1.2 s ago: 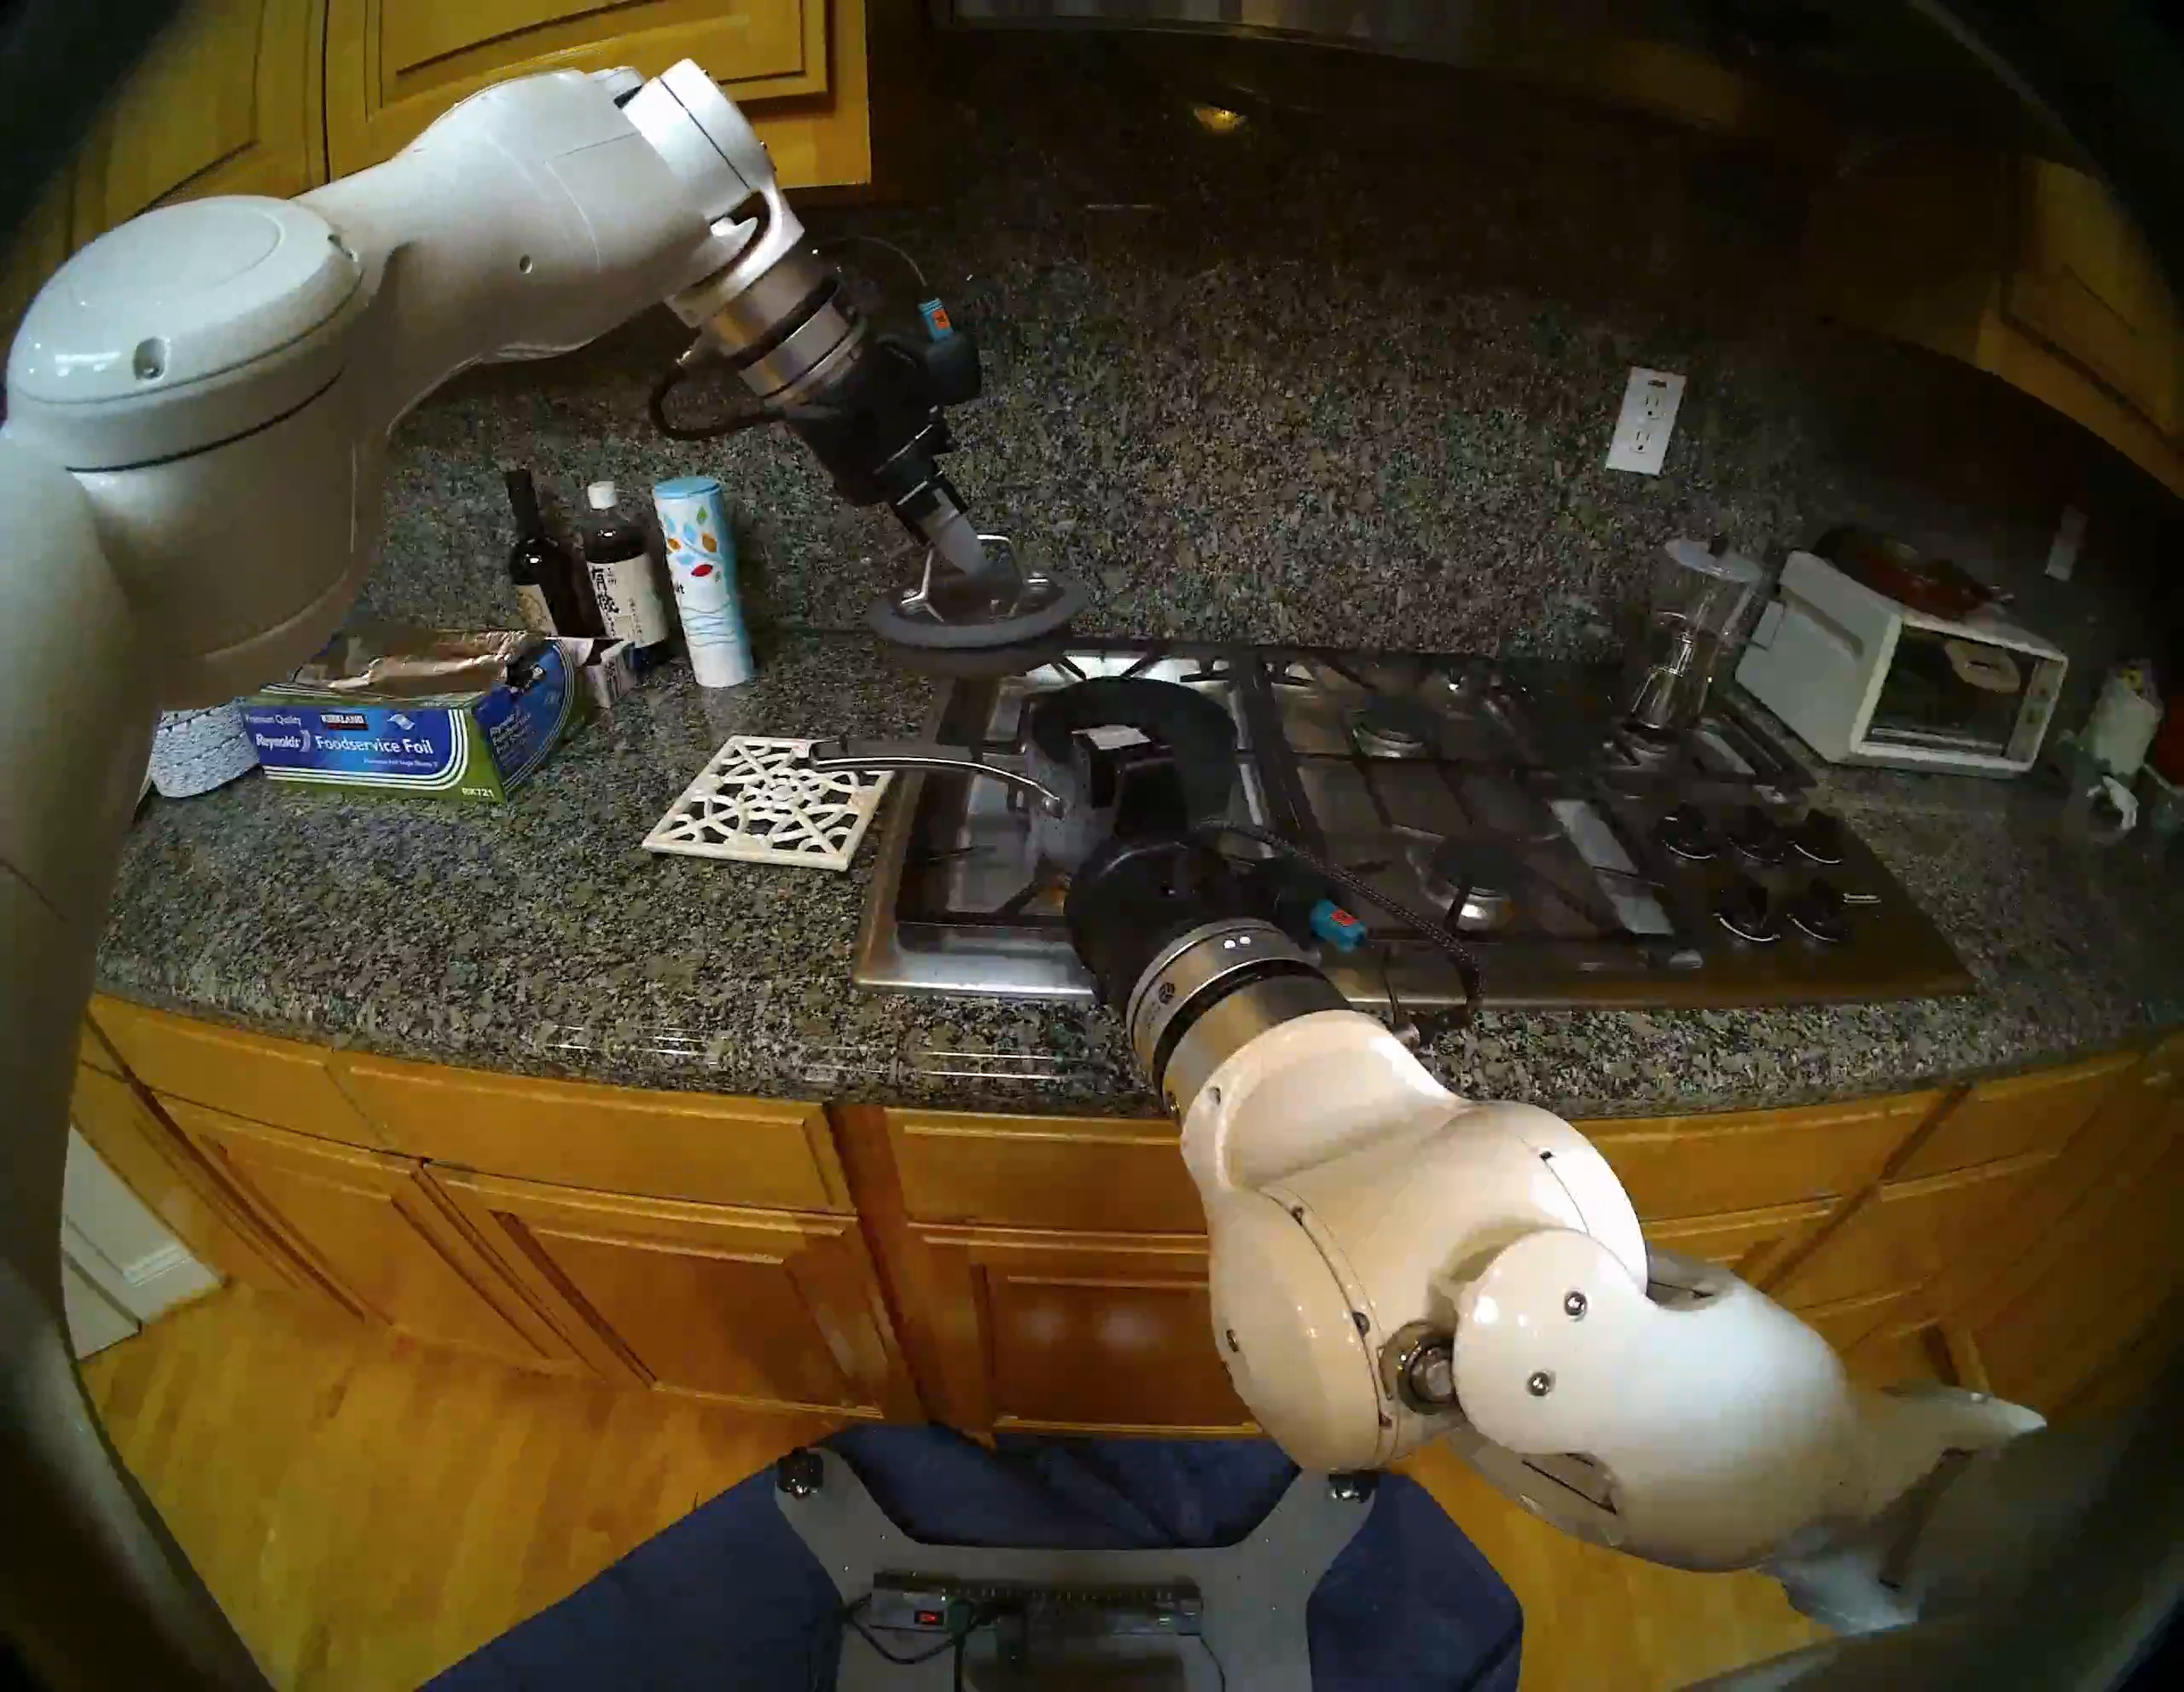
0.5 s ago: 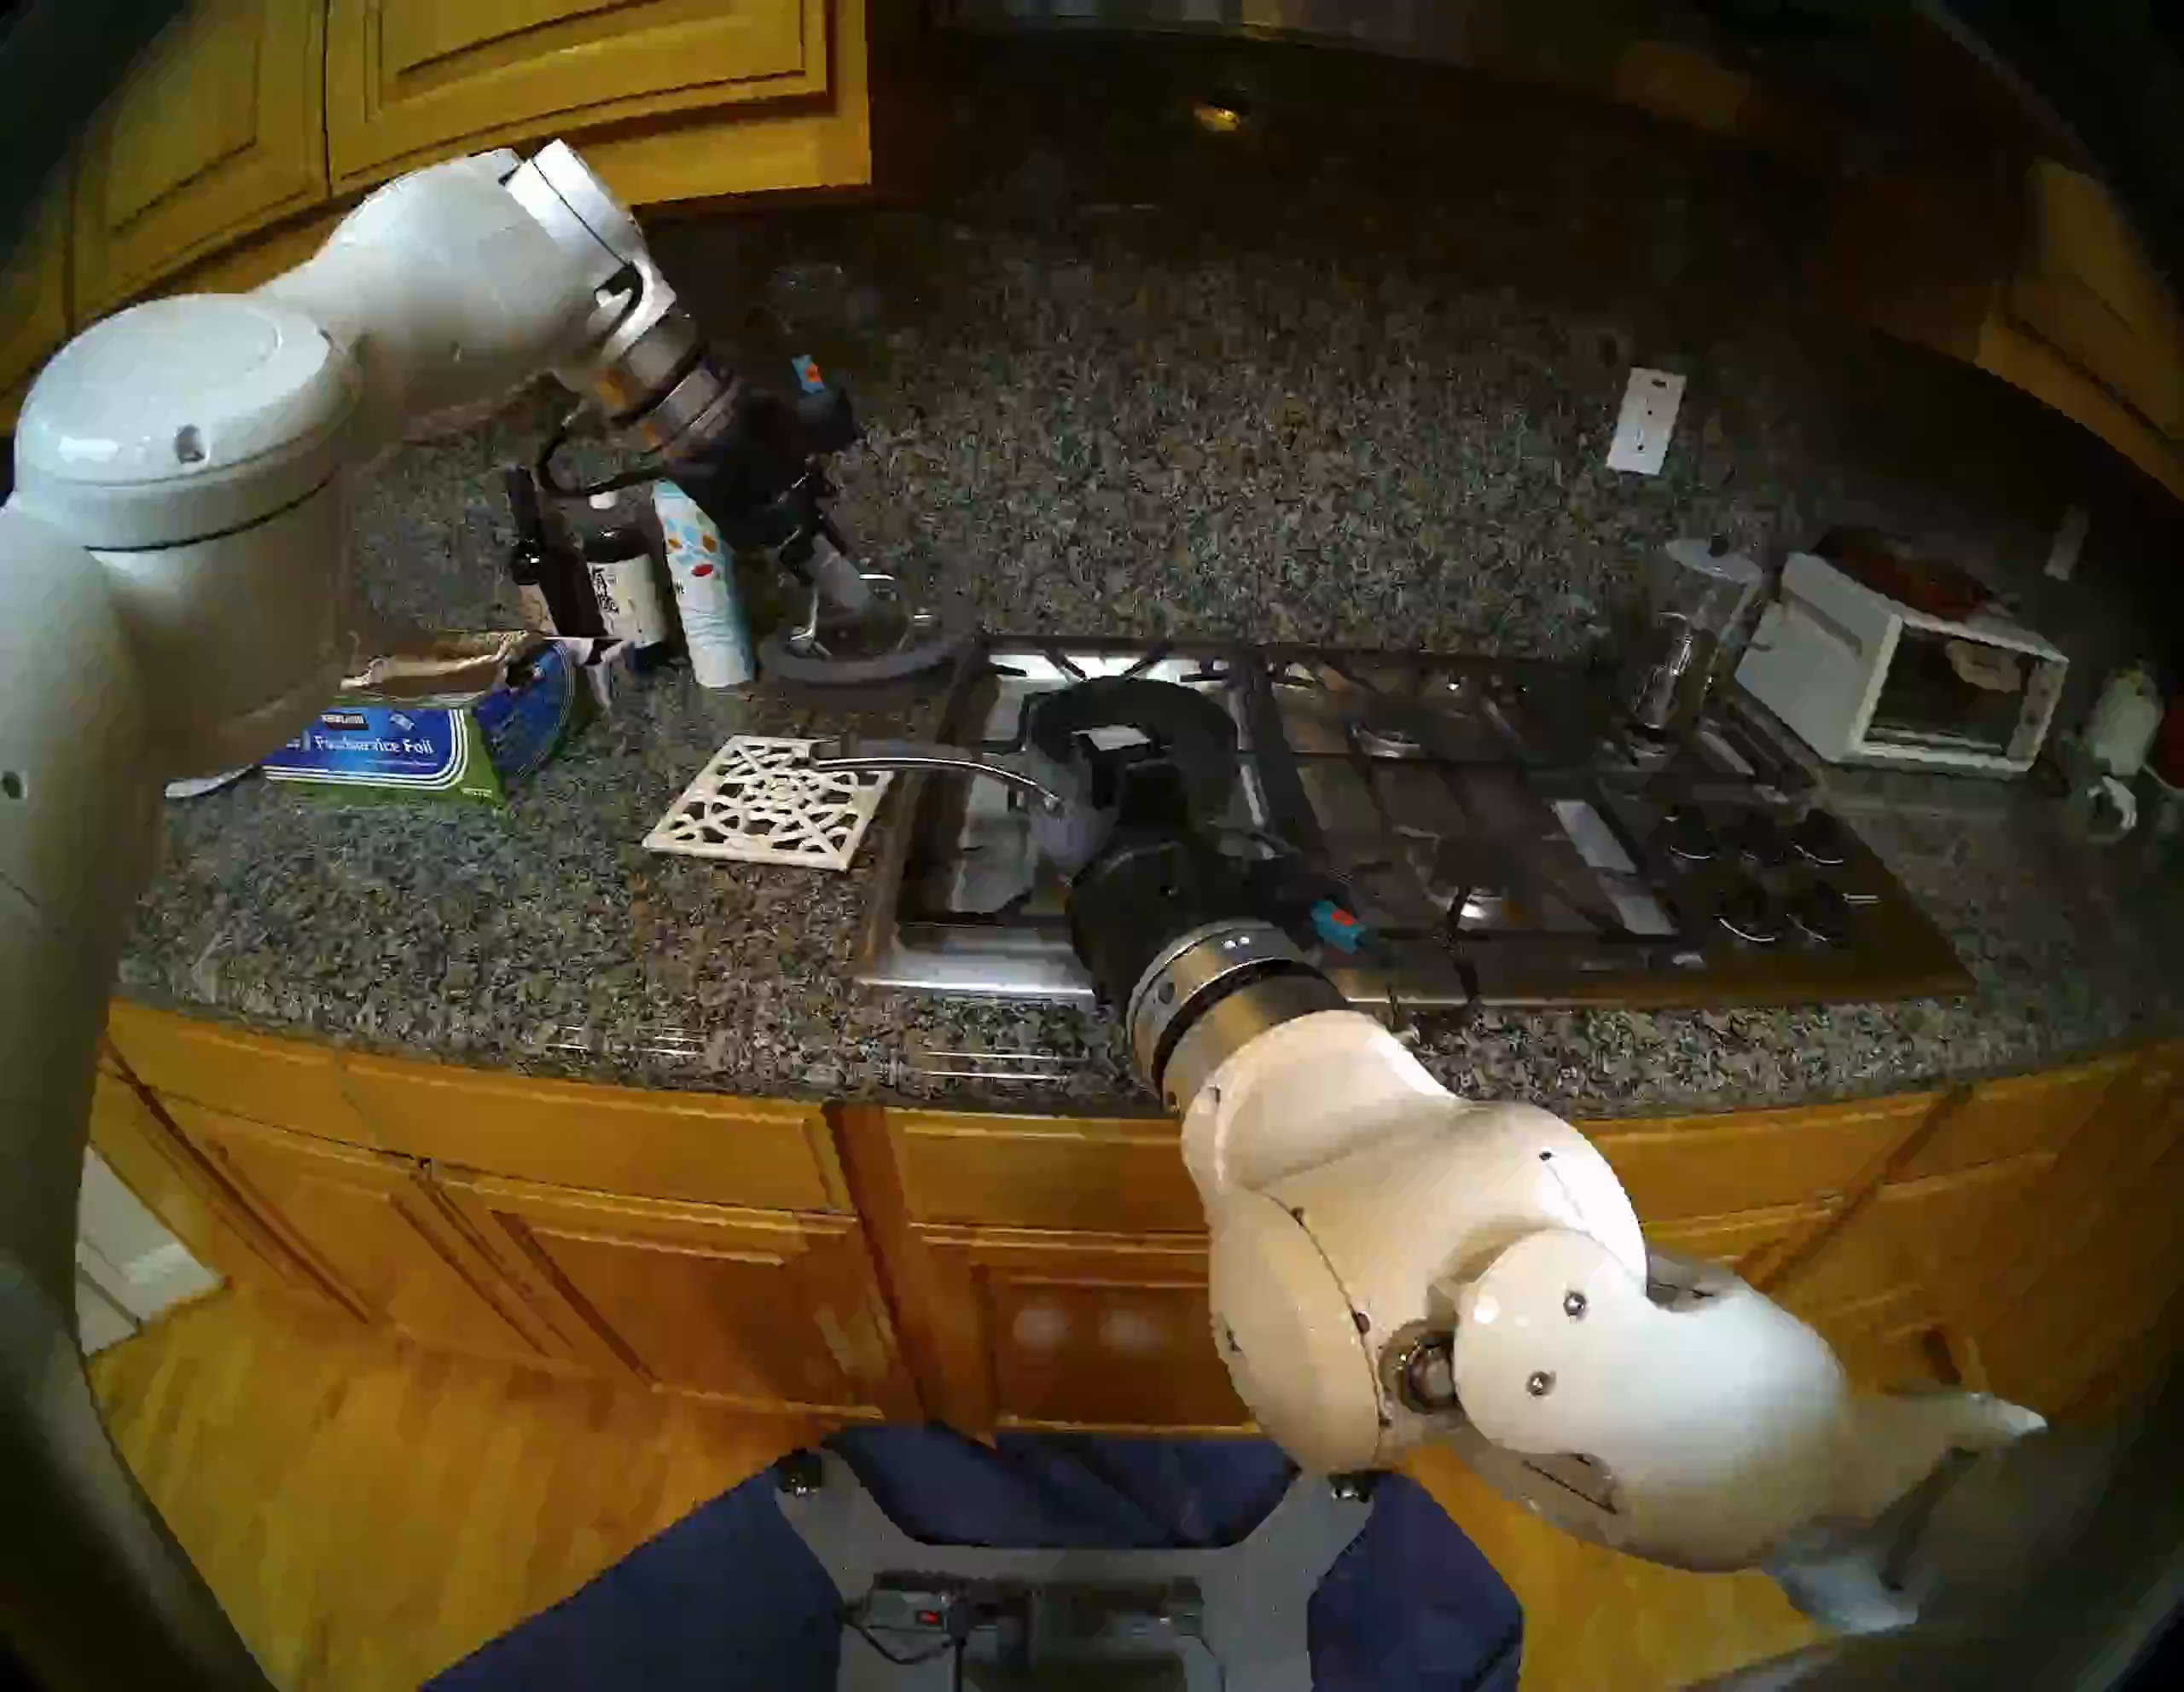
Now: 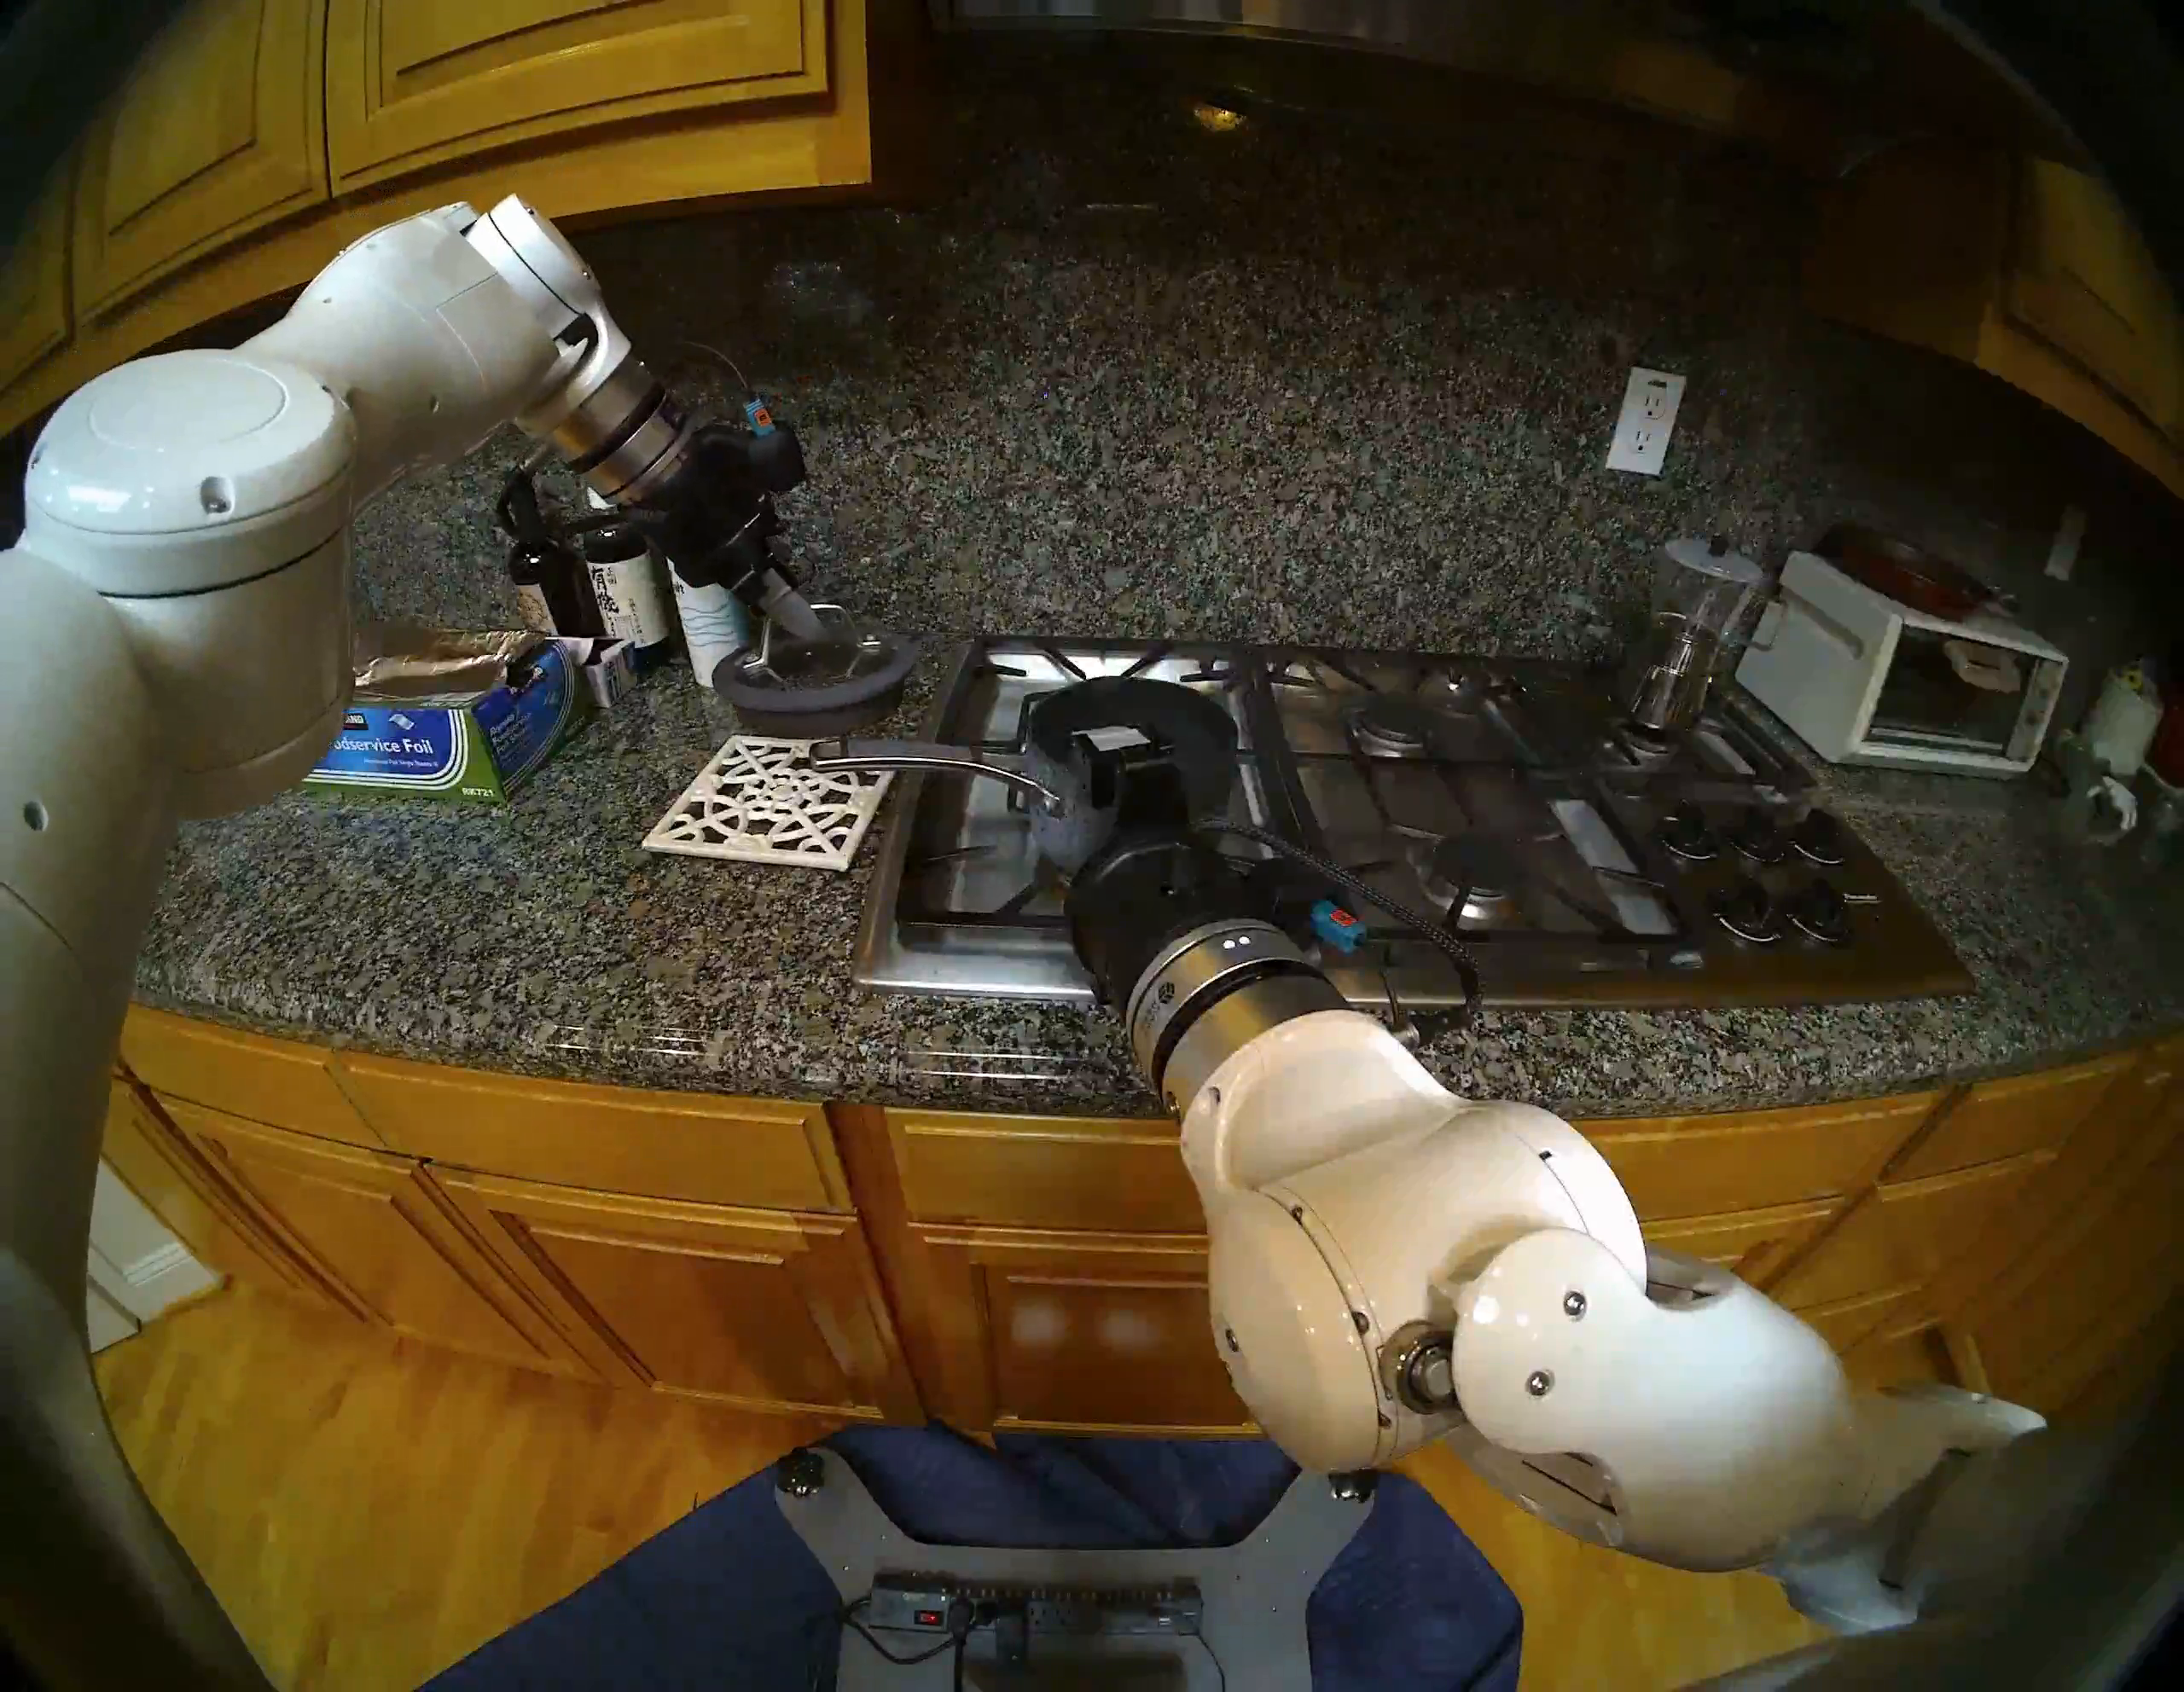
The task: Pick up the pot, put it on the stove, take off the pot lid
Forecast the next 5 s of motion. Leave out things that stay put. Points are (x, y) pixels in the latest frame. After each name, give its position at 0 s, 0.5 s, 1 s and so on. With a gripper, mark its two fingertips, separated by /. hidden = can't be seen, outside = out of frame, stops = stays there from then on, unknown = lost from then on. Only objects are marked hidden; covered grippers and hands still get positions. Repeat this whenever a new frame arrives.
gray-rimmed glass pot lid: (812, 672) (781, 696) (762, 722) (752, 754) (748, 784) stops
robot's left gripper: (792, 597)/(793, 599) (758, 624)/(759, 626) (744, 651)/(745, 653) (727, 678)/(727, 680) (724, 703)/(725, 706) (723, 717)/(723, 719) (719, 721)/(720, 726) (715, 694)/(720, 749) (691, 684)/(693, 739) (678, 635)/(684, 690) (669, 611)/(678, 665)

